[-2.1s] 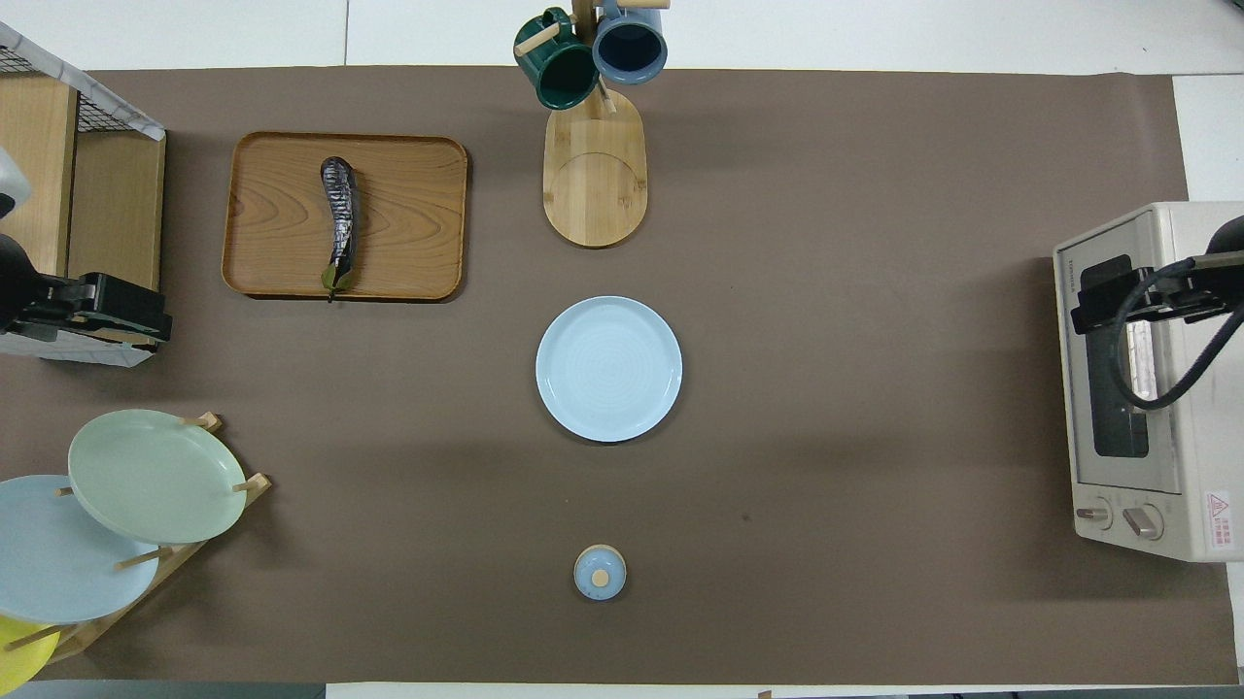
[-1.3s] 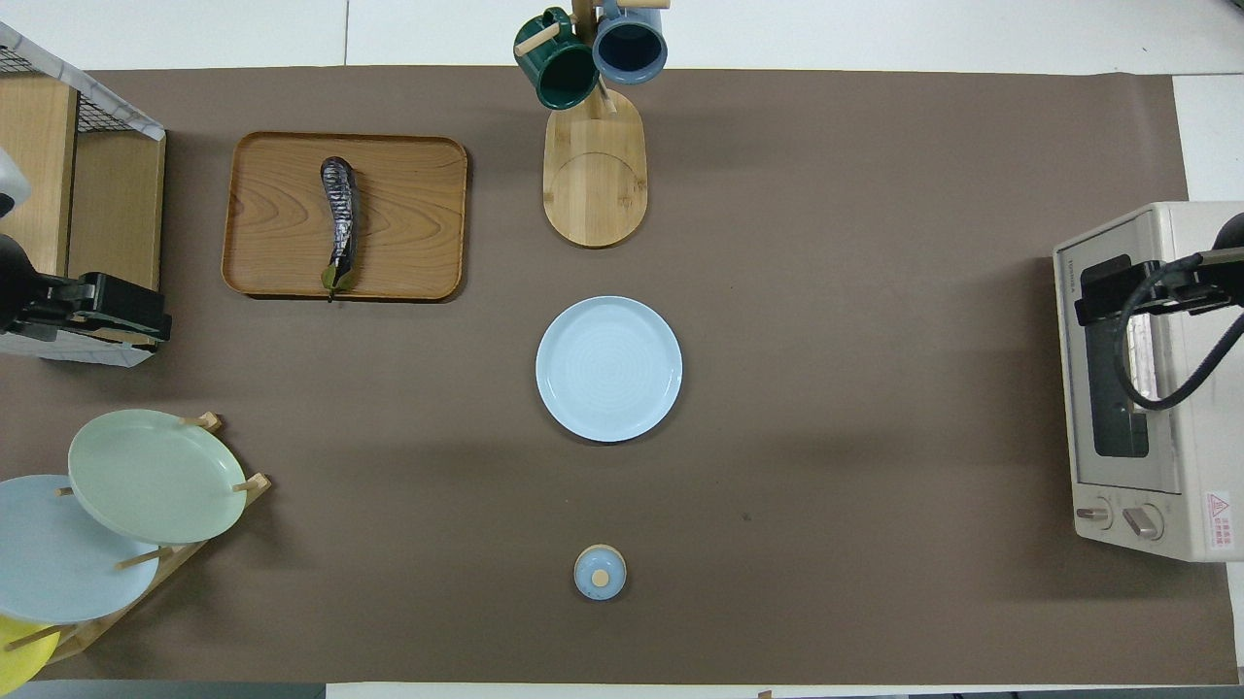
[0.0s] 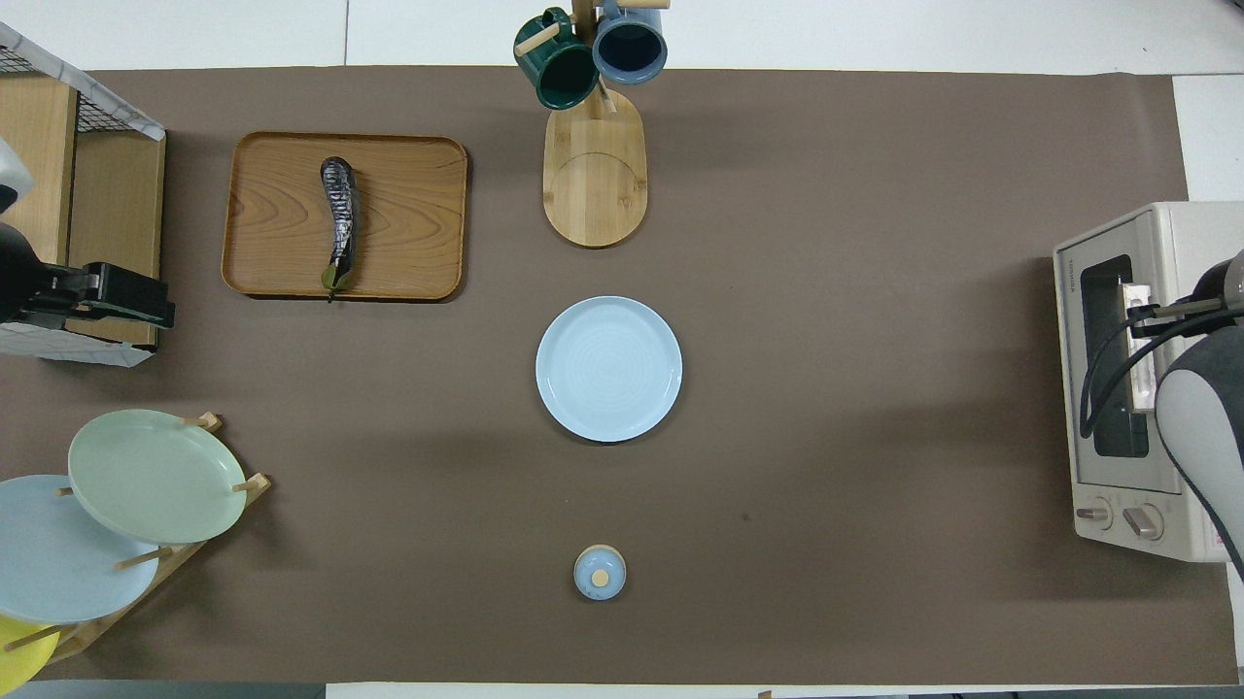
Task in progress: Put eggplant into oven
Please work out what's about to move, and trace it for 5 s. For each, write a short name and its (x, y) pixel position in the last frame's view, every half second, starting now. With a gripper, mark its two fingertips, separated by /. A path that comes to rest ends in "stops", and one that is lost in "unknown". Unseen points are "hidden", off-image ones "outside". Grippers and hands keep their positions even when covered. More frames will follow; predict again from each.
dark purple eggplant: (340, 227) (340, 227) (340, 227) (340, 227) (340, 227) (340, 227) (340, 227) (339, 227) (332, 223) (342, 229) (435, 282)
oven door with glass window: (1118, 353) (1116, 353) (1100, 353) (1049, 358) (1018, 362) (1008, 365) stops
robot's left gripper: (159, 312)/(52, 315) (188, 290)/(89, 292) (226, 267)/(135, 271) (274, 229)/(194, 233) (321, 217)/(251, 220) (357, 213)/(291, 213) (363, 226)/(299, 225) (361, 232)/(312, 231) (344, 225)/(326, 225) (328, 229)/(308, 230) (415, 273)/(393, 276)
robot's right gripper: (1162, 325)/(1161, 325) (1131, 333)/(1130, 333) (1096, 334)/(1095, 334) (996, 341)/(995, 341) (936, 346)/(936, 346) (912, 342)/(912, 341) (888, 316)/(886, 316) (912, 320)/(882, 319) (930, 309)/(893, 309) (935, 309)/(886, 310) (993, 315)/(938, 315)

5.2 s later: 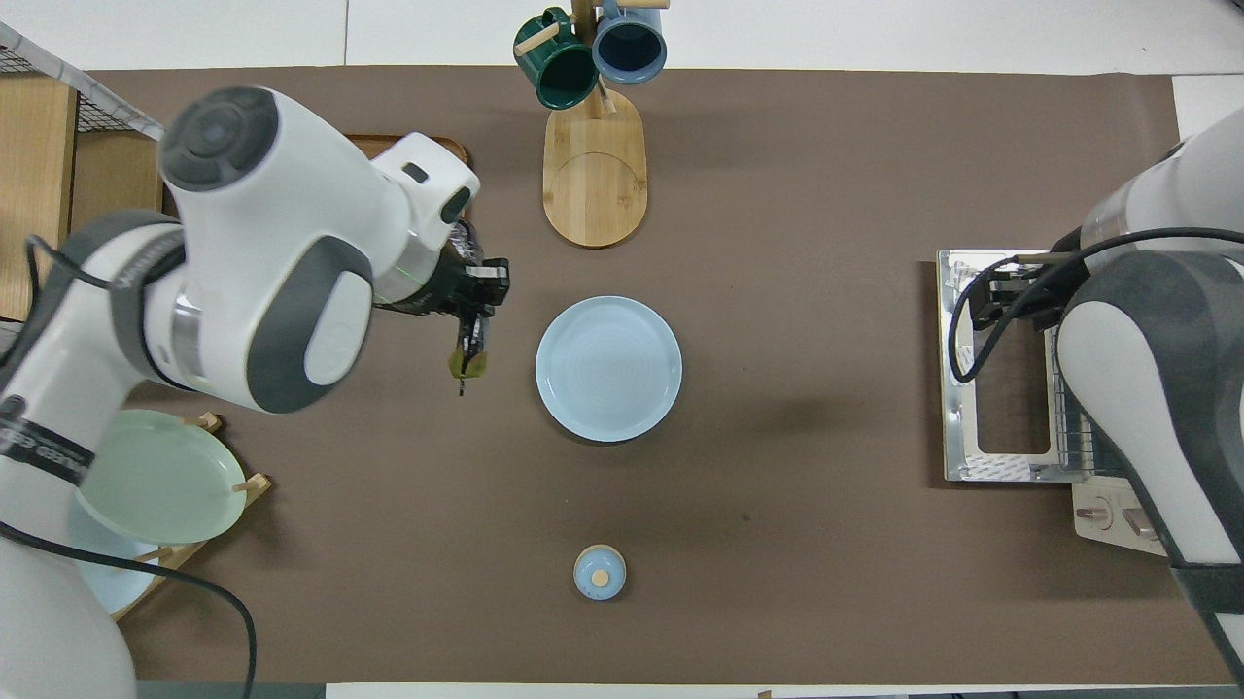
dark purple eggplant: (468, 301) (596, 370) (624, 374) (628, 371) (628, 371) (628, 371) (628, 371) (633, 372) (670, 367) (851, 330) hidden
light blue plate: (608, 367) (608, 367) (608, 367) (608, 367) (608, 367) (608, 367) (608, 367) (613, 365) (650, 359) (825, 324) hidden
robot's left gripper: (484, 300)/(462, 304) (625, 376)/(605, 378) (622, 366)/(595, 370) (512, 267)/(436, 287) (326, 245)/(244, 256) (245, 277)/(153, 280) (223, 311)/(127, 312) (180, 317)/(74, 317) (181, 321)/(75, 322) (199, 318)/(95, 320) (201, 318)/(97, 320)
robot's right gripper: (1033, 320)/(977, 320) (1017, 315)/(961, 316) (1004, 316)/(949, 317) (947, 312)/(893, 317) (656, 336)/(604, 339) (568, 350)/(529, 355) (564, 380)/(530, 387) (563, 389)/(544, 393) (581, 386)/(578, 387) (748, 319)/(746, 319) (918, 328)/(916, 329)

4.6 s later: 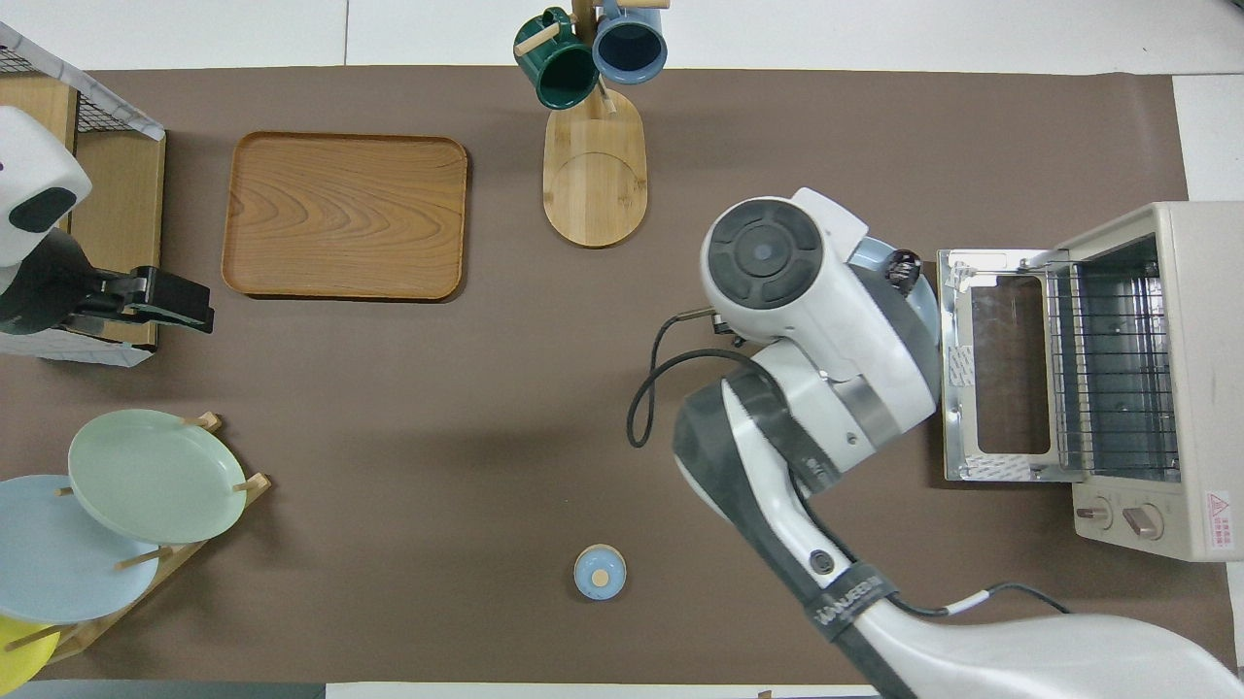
dark purple eggplant: (888, 322) hidden hidden hidden hidden (1139, 338) (1139, 338) (1139, 338) hidden hidden hidden
light blue plate: (861, 317) hidden hidden (1101, 334) (1114, 337) (1135, 340) (1135, 340) (1135, 340) hidden hidden (1135, 340)
oven door with glass window: (1007, 365) (1007, 365) (1007, 365) (1007, 365) (1007, 365) (1007, 365) (1007, 365) (1009, 364) (1027, 360) (1084, 354) (1109, 353)
robot's right gripper: (787, 321)/(785, 322) (944, 328)/(942, 328) (1043, 351)/(1040, 351) (1049, 354)/(1034, 357) (986, 327)/(978, 329) (900, 350)/(899, 350) (914, 363)/(913, 363) (928, 362)/(928, 363) (962, 348)/(961, 348) (1082, 324)/(1081, 324) (1133, 349)/(1131, 350)

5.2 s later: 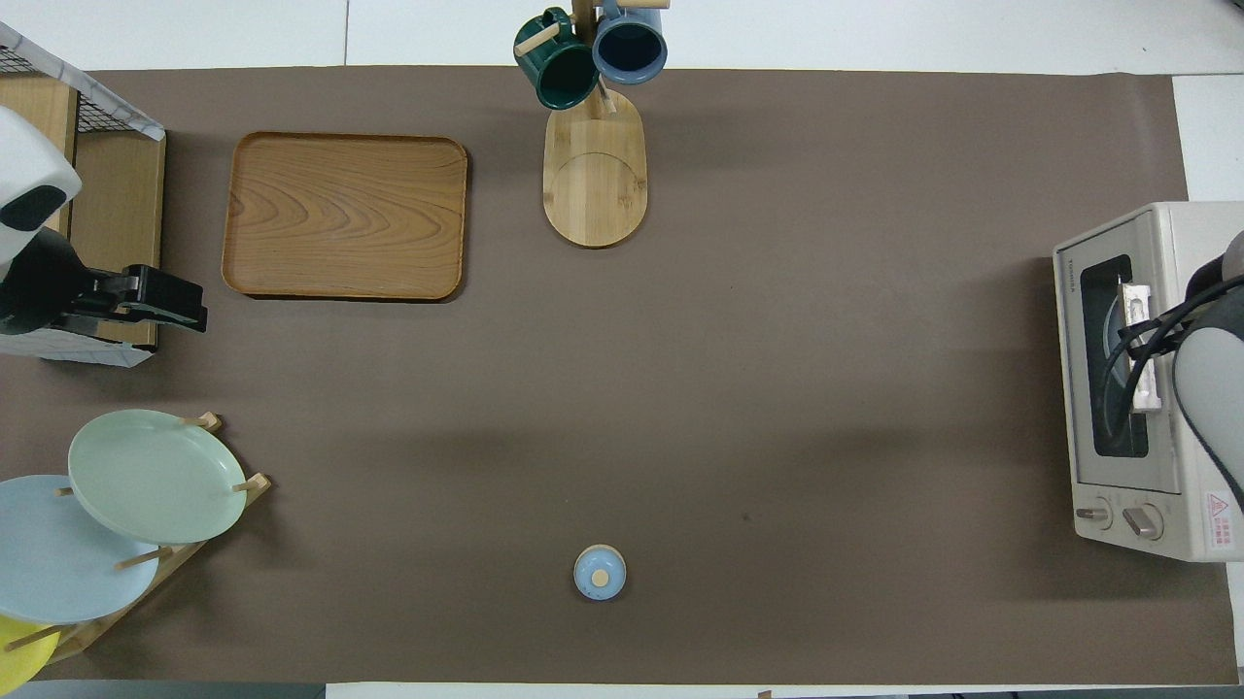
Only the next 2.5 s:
robot's right gripper: (1151, 346)/(1144, 348) (1156, 338)/(1109, 349) (1181, 328)/(1084, 349) (1202, 321)/(1100, 336) (1214, 315)/(1108, 326) (1209, 316)/(1104, 324)

